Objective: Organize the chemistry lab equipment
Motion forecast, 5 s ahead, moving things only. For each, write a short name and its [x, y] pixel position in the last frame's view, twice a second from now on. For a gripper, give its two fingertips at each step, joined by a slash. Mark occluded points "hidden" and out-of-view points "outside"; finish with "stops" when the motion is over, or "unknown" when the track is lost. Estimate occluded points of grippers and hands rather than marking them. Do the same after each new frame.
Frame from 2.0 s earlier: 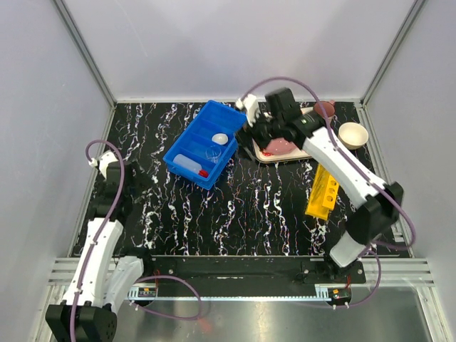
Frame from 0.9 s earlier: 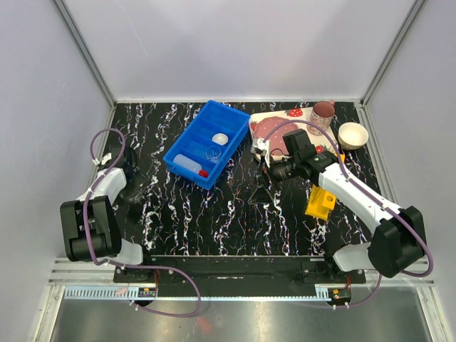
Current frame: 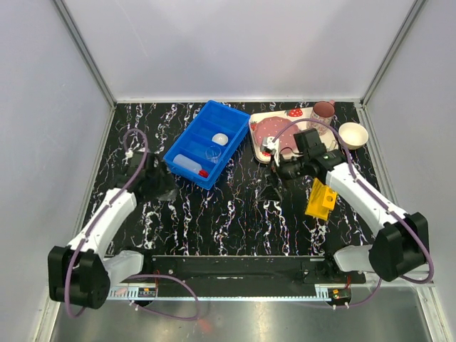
clear glass flask: [165, 191] [216, 205] [234, 200] [249, 196] [246, 197] [246, 197] [246, 197] [246, 197] [246, 197] [244, 195] [241, 174]
robot's left gripper: [158, 196]/[176, 186] [207, 204]/[227, 206] [243, 193]/[261, 200] [241, 192]/[259, 200] [238, 190]/[260, 198] [227, 179]/[250, 187] [169, 185]/[192, 185] [161, 195]/[184, 193] [160, 195]/[184, 193] [161, 194]/[185, 192] [175, 201]/[196, 197]
robot's right gripper: [257, 198]/[261, 180] [271, 195]/[278, 176] [279, 194]/[288, 176] [282, 191]/[291, 174] [282, 195]/[291, 177] [280, 204]/[285, 183] [258, 213]/[259, 191] [247, 209]/[250, 188] [245, 210]/[250, 190] [243, 208]/[248, 191] [239, 187]/[245, 169]

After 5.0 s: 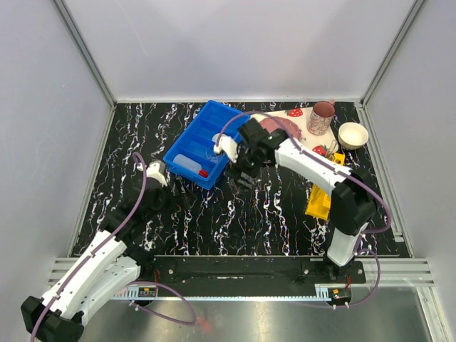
clear glass flask: [242, 177] [234, 119] [230, 121] [228, 121] stops
robot's left gripper: [175, 201]/[196, 197] [173, 201]/[194, 196] [168, 202]/[190, 197] [167, 202]/[190, 197] [167, 203]/[190, 198] [167, 203]/[189, 198] [166, 202]/[189, 197] [168, 201]/[189, 193] [173, 180]/[189, 164] [179, 179]/[192, 166] [179, 180]/[192, 169]
robot's right gripper: [239, 188]/[245, 170] [228, 124]/[240, 110] [224, 128]/[236, 116] [228, 126]/[241, 115] [227, 126]/[241, 116] [225, 127]/[240, 116] [224, 125]/[240, 114] [218, 119]/[232, 108] [239, 154]/[249, 137] [262, 177]/[273, 159] [266, 183]/[275, 166]

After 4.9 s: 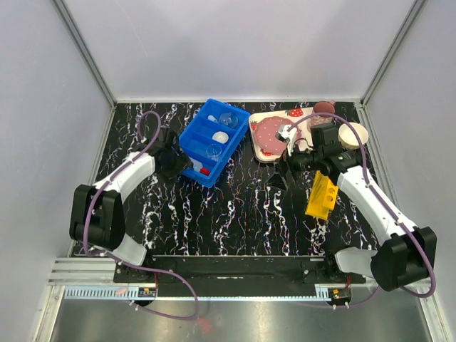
clear glass flask: [224, 120] [224, 121] [217, 132] [214, 138] stops
blue compartment bin: [207, 143] [207, 144] [200, 155] [195, 162] stops
wash bottle with red cap: [192, 164] [190, 165] [183, 176] [176, 185] stops
small white dish: [220, 137] [219, 138] [212, 150] [208, 157] stops
small glass beaker: [214, 152] [212, 153] [204, 166] [199, 173] stops
robot's left gripper: [179, 181]/[192, 169] [182, 175]/[189, 170] [173, 187]/[179, 182] [163, 197]/[172, 191] [169, 182]/[190, 175] [198, 148]/[214, 143] [205, 144]/[220, 139] [205, 137]/[220, 133] [205, 139]/[221, 137] [210, 138]/[220, 137] [209, 136]/[220, 139]
robot's right gripper: [265, 183]/[275, 166] [266, 183]/[275, 166] [266, 183]/[275, 166] [254, 178]/[262, 162] [247, 178]/[257, 161] [263, 176]/[274, 160] [264, 182]/[273, 168] stops

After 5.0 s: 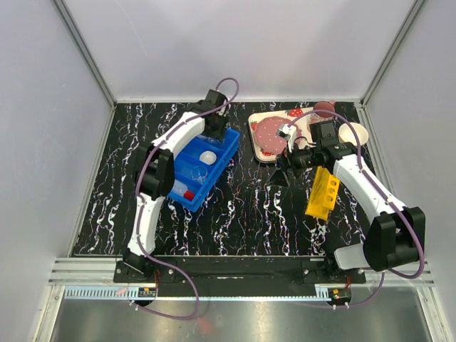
robot's left gripper: [209, 136]/[221, 139] [209, 135]/[219, 142] [207, 134]/[217, 141] [209, 134]/[220, 144] [211, 134]/[224, 145] [207, 127]/[225, 131] [201, 129]/[214, 123] [201, 134]/[213, 126] [201, 137]/[212, 129] [202, 137]/[210, 131] [205, 133]/[208, 131]
robot's right gripper: [267, 183]/[276, 169] [268, 183]/[276, 169] [268, 182]/[277, 169] [269, 181]/[278, 168] [270, 180]/[279, 167] [271, 180]/[280, 167] [271, 179]/[280, 166] [272, 179]/[281, 166] stops

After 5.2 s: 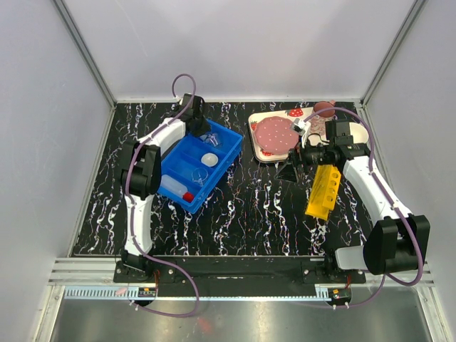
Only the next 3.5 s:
clear glass flask: [212, 139] [213, 144] [215, 145] stops
robot's left gripper: [206, 133]/[209, 131] [207, 134]/[211, 133] [213, 137]/[217, 137] [210, 140]/[219, 140] [190, 130]/[215, 130] [149, 151]/[173, 146] [139, 156]/[164, 153] [137, 160]/[163, 157]
robot's right gripper: [275, 177]/[284, 164] [275, 176]/[284, 164] [276, 176]/[284, 163] [276, 176]/[285, 163] [281, 174]/[292, 160] [308, 131]/[335, 125] [348, 112]/[380, 116] [346, 114]/[377, 118]

